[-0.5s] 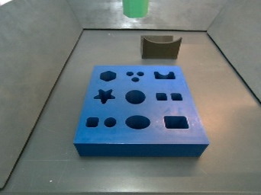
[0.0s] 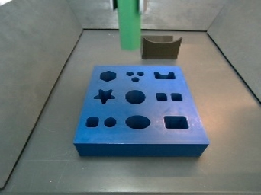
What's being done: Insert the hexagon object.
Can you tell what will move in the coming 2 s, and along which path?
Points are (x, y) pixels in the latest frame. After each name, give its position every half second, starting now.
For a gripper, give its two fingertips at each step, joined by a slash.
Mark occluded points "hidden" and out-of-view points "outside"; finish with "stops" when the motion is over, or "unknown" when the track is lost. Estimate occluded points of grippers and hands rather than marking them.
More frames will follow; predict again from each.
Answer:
green hexagonal peg: (130, 24) (120, 38) (110, 52) (104, 58) (102, 61)
robot gripper: (115, 10)/(142, 13) (107, 28)/(129, 32) (99, 46)/(116, 51) (94, 55)/(111, 60) (91, 59)/(109, 64)

